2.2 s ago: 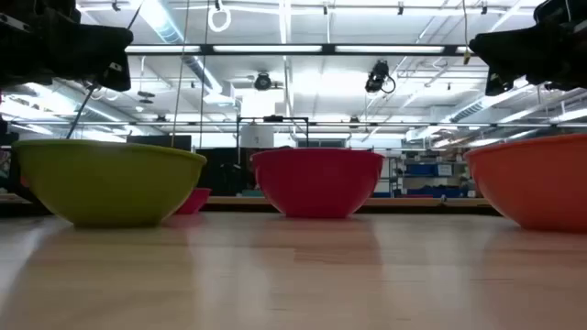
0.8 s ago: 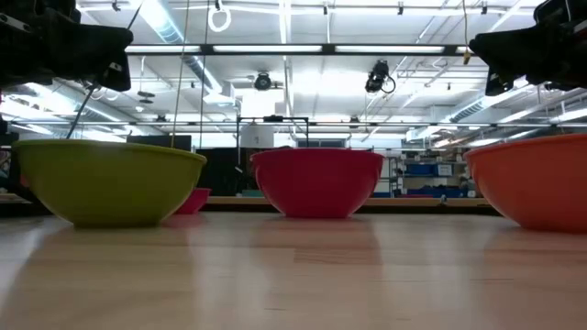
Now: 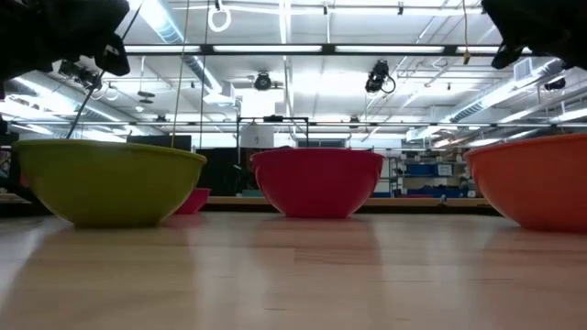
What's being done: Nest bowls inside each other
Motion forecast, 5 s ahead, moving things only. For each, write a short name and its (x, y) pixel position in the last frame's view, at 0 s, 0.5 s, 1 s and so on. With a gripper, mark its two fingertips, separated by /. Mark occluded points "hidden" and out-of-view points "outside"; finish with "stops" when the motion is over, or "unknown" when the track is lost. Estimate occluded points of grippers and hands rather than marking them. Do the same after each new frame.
orange bowl: (574, 182) (574, 182) (572, 180) (570, 177) (568, 178) (538, 179) (504, 179) (487, 179) (469, 180) (463, 182) (373, 102)
robot's left gripper: (124, 5)/(122, 4) (151, 28)/(150, 27) (172, 41)/(172, 32) (188, 44)/(189, 36) (188, 43)/(188, 35) (188, 43)/(188, 35) (188, 38)/(189, 29) stops
robot's right gripper: outside/(480, 3) (443, 14)/(442, 19) (430, 78)/(430, 78) (463, 131)/(458, 130) (482, 159)/(471, 158) (468, 167)/(467, 167) (442, 141)/(442, 141) (430, 161)/(428, 160) (433, 172)/(430, 172) (438, 177)/(438, 177) (373, 110)/(373, 110)

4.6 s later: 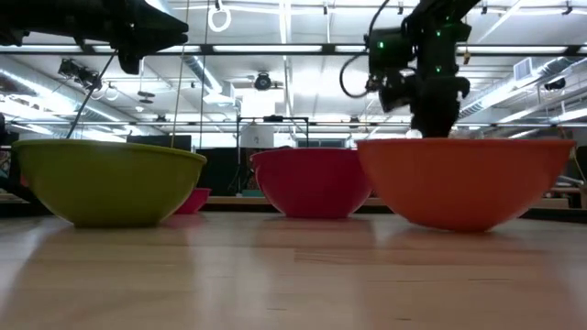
orange bowl: (464, 182) (339, 73) (309, 120) (312, 170) hidden hidden hidden hidden hidden hidden hidden
lime green bowl: (110, 182) (110, 182) (110, 182) (110, 182) (110, 182) (110, 182) (121, 181) (149, 177) (211, 179) (281, 184) (281, 184)
robot's left gripper: (188, 37)/(188, 28) (190, 35)/(191, 26) (201, 51)/(205, 37) (201, 54)/(205, 40) (196, 72)/(196, 60) (189, 66)/(181, 50) (155, 58)/(130, 32) (139, 103)/(115, 81) (145, 102)/(123, 83) (176, 88)/(165, 71) (207, 47)/(199, 36)
robot's right gripper: (431, 162)/(430, 163) (341, 89)/(341, 90) (333, 121)/(334, 122) (334, 146)/(340, 149) (332, 112)/(339, 117) (275, 49)/(282, 59) (219, 83)/(232, 97) (143, 139)/(161, 142) (285, 180)/(291, 175) (339, 171)/(340, 165) (379, 122)/(383, 123)

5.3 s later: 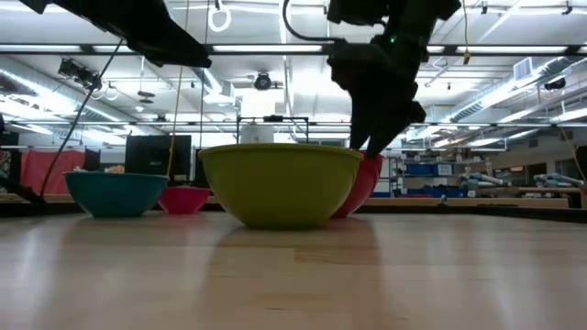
lime green bowl: (281, 184) (309, 181) (336, 141) (328, 128) (310, 146) hidden hidden hidden hidden hidden hidden
teal bowl: (116, 193) (116, 193) (116, 193) (116, 193) (116, 193) (116, 193) (118, 193) (123, 193) (128, 193) (171, 163) (258, 138)
small pink bowl: (182, 200) (182, 200) (182, 200) (182, 200) (182, 200) (182, 200) (183, 200) (186, 200) (189, 200) (194, 200) (194, 200)
robot's left gripper: (211, 64)/(208, 56) (213, 71)/(212, 65) (211, 76)/(212, 73) (216, 44)/(211, 35) (191, 83)/(191, 74) (175, 109)/(174, 103) (153, 135)/(160, 128) (134, 178)/(142, 174) (138, 199)/(140, 202) (176, 156)/(176, 156) (269, 130)/(269, 130)
robot's right gripper: (354, 149)/(369, 157) (347, 186)/(362, 191) (374, 170)/(374, 171) (324, 106)/(325, 107) (337, 150)/(339, 151) (341, 134)/(350, 137) (354, 140)/(362, 140) (343, 104)/(350, 104) (340, 97)/(347, 97) (348, 107)/(355, 107) (357, 79)/(363, 80)

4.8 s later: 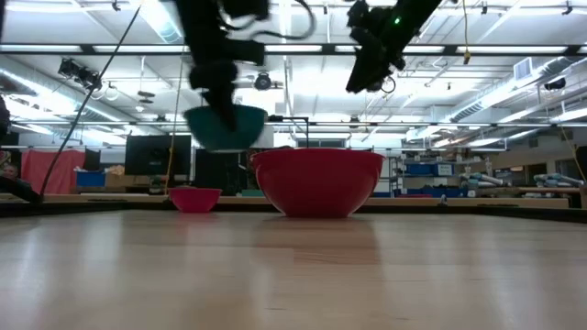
teal bowl: (226, 127) (306, 153) hidden hidden hidden hidden hidden hidden hidden hidden hidden
small pink bowl: (194, 200) (194, 200) (194, 200) (194, 200) (194, 200) (195, 200) (185, 185) (255, 144) (296, 120) hidden hidden
robot's left gripper: (234, 131)/(234, 131) (306, 160)/(306, 160) (313, 159)/(310, 170) (263, 123)/(263, 128) (203, 164)/(208, 170) (187, 197)/(187, 206) (184, 194)/(184, 195) (245, 129)/(245, 129) (317, 138)/(317, 138) (307, 174)/(306, 176) (299, 146)/(296, 150)
robot's right gripper: (348, 91)/(354, 93) (375, 68)/(382, 71) (384, 68)/(390, 72) (382, 66)/(388, 70) (360, 61)/(365, 66) (337, 62)/(342, 68) (338, 59)/(343, 65) (357, 76)/(362, 79) (363, 72)/(367, 77) (374, 67)/(377, 72) (376, 68)/(379, 73)

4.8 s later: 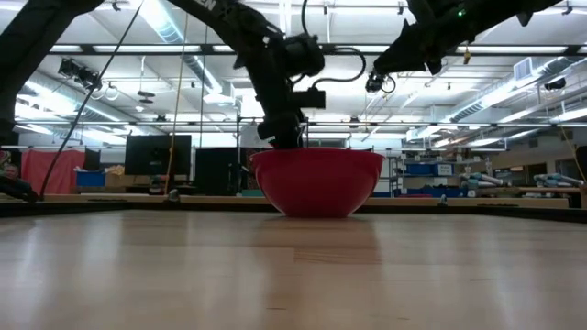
robot's left gripper: (304, 165)/(301, 171) (277, 115)/(276, 115) (216, 83)/(213, 76) (186, 93)/(177, 86) (161, 91)/(148, 82) (158, 88)/(142, 78) stops
robot's right gripper: (374, 66)/(378, 71) (379, 69)/(381, 74) (413, 60)/(413, 67) (428, 93)/(428, 100) stops

